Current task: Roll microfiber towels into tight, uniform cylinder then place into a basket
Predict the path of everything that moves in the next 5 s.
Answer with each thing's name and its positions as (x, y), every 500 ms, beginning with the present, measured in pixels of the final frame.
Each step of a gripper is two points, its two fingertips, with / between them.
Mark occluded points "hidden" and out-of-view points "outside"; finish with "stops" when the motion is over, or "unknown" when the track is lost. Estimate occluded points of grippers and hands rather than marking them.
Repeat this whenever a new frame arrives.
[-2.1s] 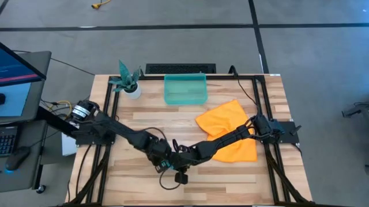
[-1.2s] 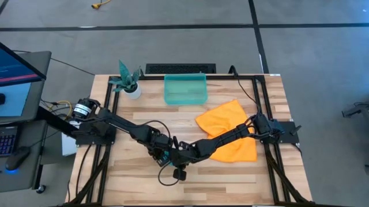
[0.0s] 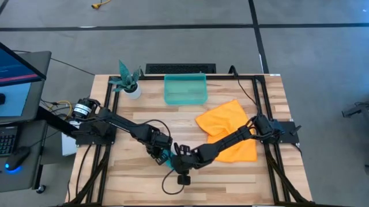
robot's left gripper: (156, 155)/(157, 155) (156, 155)/(157, 155) (156, 155)/(156, 155) (155, 155)/(156, 156) (156, 156)/(156, 156) (156, 154)/(157, 154) (155, 152)/(157, 157) (157, 155)/(157, 161) (162, 159)/(161, 166) (162, 150)/(162, 156) (162, 147)/(163, 152)
robot's right gripper: (176, 170)/(176, 165) (172, 173)/(171, 168) (170, 171)/(170, 166) (173, 161)/(173, 156) (174, 157)/(175, 152) stops

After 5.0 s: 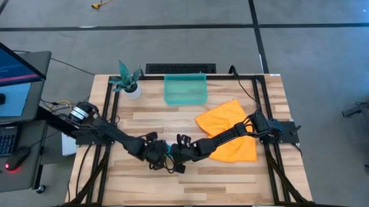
robot's right gripper: (175, 157)/(176, 153) (175, 158)/(176, 154) (176, 156)/(178, 149) (182, 152)/(183, 146) (195, 144)/(196, 139) (212, 133)/(214, 129) (191, 137)/(193, 134) (180, 139)/(183, 132) (175, 146)/(177, 138) (174, 152)/(176, 144) (176, 153)/(177, 149)

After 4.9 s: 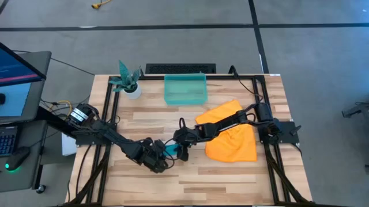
teal microfiber towel: (169, 151) (169, 151) (169, 151) (170, 144) (171, 133) (175, 100) (184, 93) stops
robot's left gripper: (161, 152)/(164, 157) (160, 150)/(163, 155) (145, 142)/(148, 147) (148, 145)/(149, 147) stops
robot's right gripper: (176, 153)/(177, 147) (177, 151)/(177, 150) (179, 151)/(179, 150) (181, 144)/(181, 143) (180, 134)/(180, 133) (185, 103)/(185, 102) (191, 94)/(191, 94) (186, 95)/(187, 95) (187, 95)/(188, 94) (190, 95)/(190, 94) (189, 97)/(192, 93)

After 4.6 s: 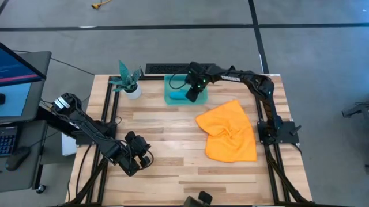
robot's left gripper: (150, 145)/(151, 146) (150, 145)/(151, 146) (150, 145)/(151, 146) (150, 145)/(151, 146) (151, 142)/(152, 143) (155, 131)/(156, 132) (159, 125)/(160, 126) (172, 119)/(173, 120) (174, 123)/(174, 124) (175, 127)/(175, 128) (175, 132)/(175, 133)
robot's right gripper: (190, 95)/(191, 94) (190, 99)/(193, 94) (192, 99)/(195, 94) (193, 114)/(193, 108) (213, 135)/(213, 130) (215, 138)/(216, 134) (207, 140)/(208, 136) (215, 144)/(217, 141) (209, 138)/(212, 135) (206, 122)/(208, 120) (201, 124)/(203, 121)

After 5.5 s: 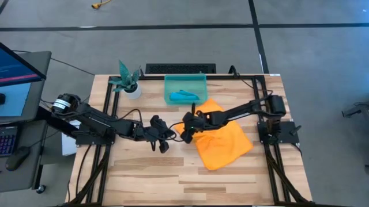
orange microfiber towel: (215, 134) (214, 134) (214, 134) (210, 136) (205, 137) (204, 137) (204, 137) (197, 140) (186, 143) (179, 145) (177, 145)
robot's left gripper: (174, 132)/(174, 133) (174, 132)/(174, 133) (175, 128)/(175, 129) (174, 128)/(175, 129) (173, 131)/(173, 132) (174, 131)/(175, 132) (189, 142)/(189, 143) (183, 146)/(183, 147) (166, 152)/(166, 153) (155, 148)/(155, 149) (156, 149)/(156, 151)
robot's right gripper: (183, 129)/(185, 126) (202, 147)/(204, 143) (205, 153)/(206, 149) (199, 156)/(201, 152) (184, 153)/(185, 150) (198, 145)/(199, 140) (205, 142)/(207, 137) stops

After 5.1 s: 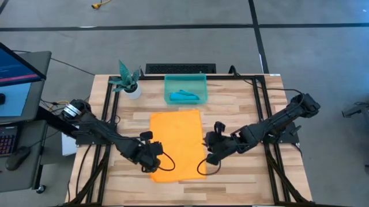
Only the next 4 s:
robot's left gripper: (156, 150)/(157, 151) (167, 172)/(166, 173) (163, 171)/(163, 173) (156, 172)/(156, 173) (160, 175)/(160, 176) (161, 176)/(160, 179) (158, 178)/(157, 184) (155, 176)/(154, 182) (155, 173)/(154, 179)
robot's right gripper: (202, 144)/(203, 139) (199, 162)/(199, 156) (199, 169)/(198, 164) (193, 172)/(192, 167) (201, 179)/(199, 175) (200, 179)/(199, 174) (201, 181)/(199, 173) (201, 181)/(199, 172) (206, 181)/(204, 173)

